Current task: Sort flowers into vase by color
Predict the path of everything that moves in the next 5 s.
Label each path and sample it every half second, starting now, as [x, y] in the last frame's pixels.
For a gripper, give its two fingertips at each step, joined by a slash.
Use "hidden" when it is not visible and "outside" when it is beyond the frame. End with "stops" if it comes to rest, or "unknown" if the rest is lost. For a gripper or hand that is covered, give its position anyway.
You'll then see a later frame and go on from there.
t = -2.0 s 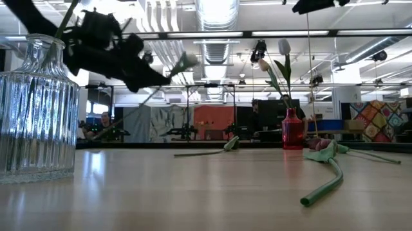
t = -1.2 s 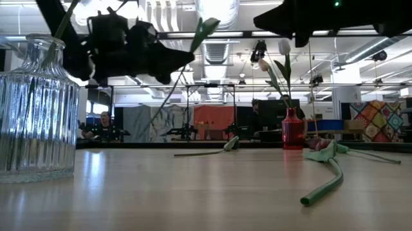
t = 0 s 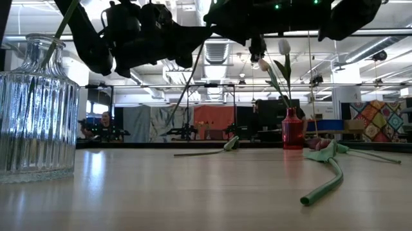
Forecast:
white tulip: [196, 59] [203, 53] [232, 48] [277, 44] [311, 43] [301, 54] [295, 67] [292, 78] [293, 81] [295, 85] [292, 87]
robot's left gripper: [209, 30]/[209, 30] [210, 36]/[209, 34] [204, 53]/[201, 48] [199, 57]/[196, 51] [200, 54]/[197, 49] [200, 54]/[197, 49] [200, 54]/[197, 49] [200, 55]/[197, 49] [199, 50]/[196, 44] [196, 43]/[193, 37] [195, 41]/[192, 35]
robot's right gripper: [207, 20]/[212, 29] [212, 17]/[212, 18] [248, 13]/[248, 13] [300, 21]/[300, 21] [308, 21]/[309, 21] [300, 31]/[300, 31] [294, 42]/[294, 42] [288, 46]/[292, 47] [288, 47]/[296, 48] [295, 40]/[307, 41] [286, 52]/[299, 52]

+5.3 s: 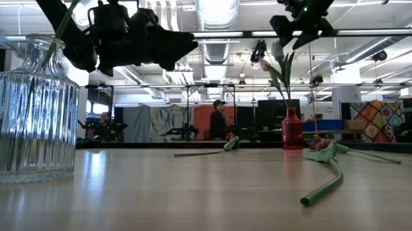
cream tulip: hidden hidden hidden hidden hidden hidden hidden hidden [109, 81] [151, 76] [194, 71]
robot's left gripper: [195, 43]/[192, 37] [195, 42]/[192, 36] [168, 36]/[168, 36] [114, 65]/[114, 65] [28, 101]/[28, 101] outside outside outside [117, 74]/[117, 74] [162, 44]/[162, 44] [201, 40]/[201, 40]
robot's right gripper: [281, 47]/[294, 47] [291, 28]/[301, 27] [294, 28]/[294, 28] [292, 44]/[292, 44] [294, 49]/[294, 49] [294, 49]/[294, 49] [294, 50]/[294, 50] [294, 50]/[294, 50] [294, 51]/[294, 51] [289, 48]/[289, 48] [254, 31]/[257, 40]

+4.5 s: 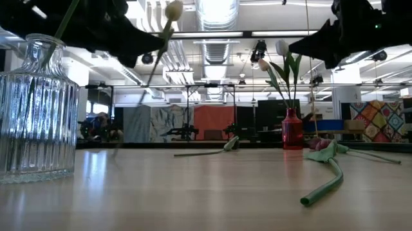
cream tulip: [151, 76] [194, 71] [210, 65] [214, 64] [238, 56] [275, 42] [312, 33] [329, 36] [324, 39] [303, 50] [299, 58]
robot's left gripper: [162, 44]/[162, 44] [201, 40]/[201, 40] [211, 23]/[211, 23] [211, 22]/[211, 22] [211, 26]/[211, 24] [208, 41]/[206, 35] stops
robot's right gripper: [289, 48]/[289, 48] [254, 31]/[257, 40] [220, 15]/[224, 24] [211, 6]/[215, 13] [216, 5]/[216, 6] [263, 0]/[263, 0] [305, 2]/[305, 2] [334, 9]/[334, 9] [326, 18]/[326, 18] [306, 24]/[306, 24] [299, 31]/[299, 31]

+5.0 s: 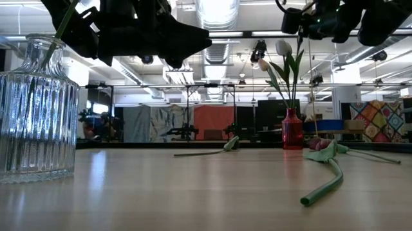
cream tulip: [299, 58] [294, 71] [290, 81] [289, 87] [292, 89] stops
robot's left gripper: [208, 42]/[206, 35] [208, 41]/[206, 35] [208, 41]/[206, 35] [208, 42]/[206, 35] [208, 42]/[206, 35] [207, 57]/[205, 52] [200, 78]/[200, 77] [202, 101]/[202, 101] [207, 93]/[207, 93] [198, 87]/[198, 87] [173, 75]/[173, 75]
robot's right gripper: [299, 31]/[299, 31] [292, 35]/[294, 35] [280, 45]/[287, 45] [277, 44]/[288, 43] [276, 29]/[289, 27] [274, 7]/[278, 6] outside [303, 35]/[303, 35] [333, 105]/[343, 106] [335, 131]/[349, 132] [335, 151]/[350, 149]

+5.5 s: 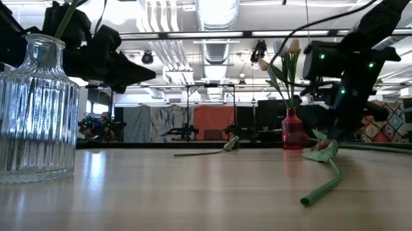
red flower with leafy stem: [348, 144] [291, 89] [233, 50] [196, 40] [189, 42] [182, 44] [177, 43] [173, 42] [137, 21] hidden hidden
clear ribbed glass vase: [35, 112] [35, 112] [35, 112] [35, 112] [35, 112] [35, 112] [35, 112] [35, 112] [35, 112] [35, 112] [24, 110]
robot's left gripper: [154, 75]/[154, 75] [146, 73]/[146, 73] [144, 67]/[144, 67] [159, 46]/[155, 40] [181, 42]/[177, 36] [185, 32]/[181, 26] [186, 41]/[185, 40] [182, 43]/[182, 43] [137, 10]/[137, 10] outside outside
robot's right gripper: [329, 143]/[330, 143] [273, 81]/[273, 81] [216, 22]/[217, 22] [180, 12]/[180, 12] [175, 11]/[176, 11] [175, 12]/[175, 13] [176, 19]/[181, 23] [201, 26]/[208, 30] [224, 49]/[224, 49] [225, 52]/[225, 52] [227, 56]/[227, 56]

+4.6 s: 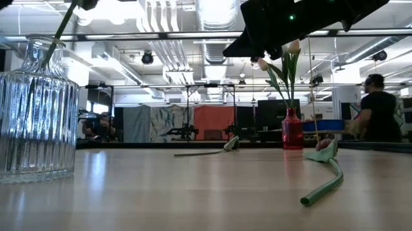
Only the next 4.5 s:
red flower with leafy stem: hidden hidden hidden hidden hidden [38, 18] [34, 28] [31, 35] stops
clear ribbed glass vase: [35, 112] [22, 110] [9, 108] [0, 108] [12, 108] stops
robot's left gripper: outside outside outside outside outside outside outside outside [108, 22]/[102, 15] [139, 64]/[139, 64]
robot's right gripper: [226, 53]/[226, 53] [227, 56]/[227, 56] [228, 56]/[228, 56] [228, 56]/[228, 56] [228, 56]/[228, 56] [228, 56]/[228, 56] [228, 56]/[228, 56] [228, 56]/[228, 56] [228, 56]/[228, 56] [239, 55]/[239, 55]

